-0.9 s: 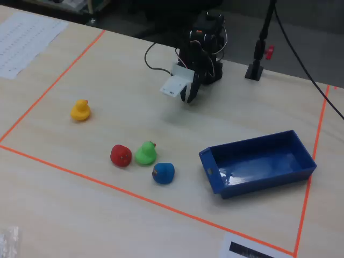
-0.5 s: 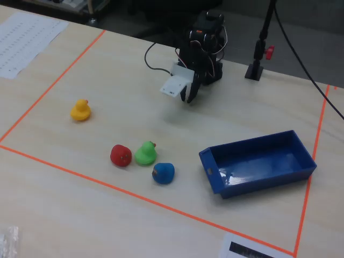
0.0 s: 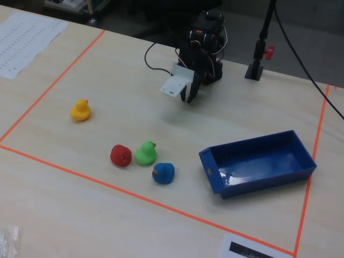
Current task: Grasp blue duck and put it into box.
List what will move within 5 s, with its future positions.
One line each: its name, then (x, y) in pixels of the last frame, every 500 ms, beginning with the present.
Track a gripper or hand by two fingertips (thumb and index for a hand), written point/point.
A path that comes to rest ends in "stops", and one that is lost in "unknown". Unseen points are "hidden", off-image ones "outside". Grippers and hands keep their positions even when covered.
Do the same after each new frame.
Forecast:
blue rubber duck: (163, 173) (163, 173) (163, 173) (163, 173) (163, 173) (163, 173) (163, 173) (163, 173) (163, 173) (163, 173) (173, 162)
human hand on the right: outside outside outside outside outside (231, 9)/(234, 15) outside outside outside outside (193, 8)/(199, 13)
gripper: (185, 102)/(186, 103) (185, 102)/(186, 103) (185, 102)/(186, 103) (185, 102)/(185, 102) (172, 89)/(176, 91) (106, 80)/(112, 87) (134, 105)/(134, 105) (148, 135)/(148, 135) (170, 153)/(183, 159) (151, 159)/(166, 167) (152, 171)/(166, 180)

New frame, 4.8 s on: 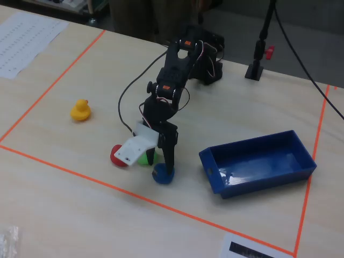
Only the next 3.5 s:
blue rubber duck: (163, 173) (191, 139) (234, 122) (282, 133) (283, 156) (279, 156) stops
human hand on the left: outside outside outside outside outside (105, 8)/(98, 12) (73, 26)/(70, 32) (45, 42)/(46, 50)
human hand on the right: (193, 8)/(199, 13) (193, 8)/(200, 13) (199, 8)/(206, 14) (213, 10)/(219, 16) (228, 15)/(230, 22) (219, 12)/(223, 17) (192, 12)/(197, 18) (170, 13)/(176, 19)
gripper: (151, 168)/(165, 176) (154, 163)/(157, 165) (264, 99)/(268, 98) (266, 134)/(288, 135) (218, 95)/(222, 95) (173, 100)/(173, 100) (182, 102)/(183, 102) unknown

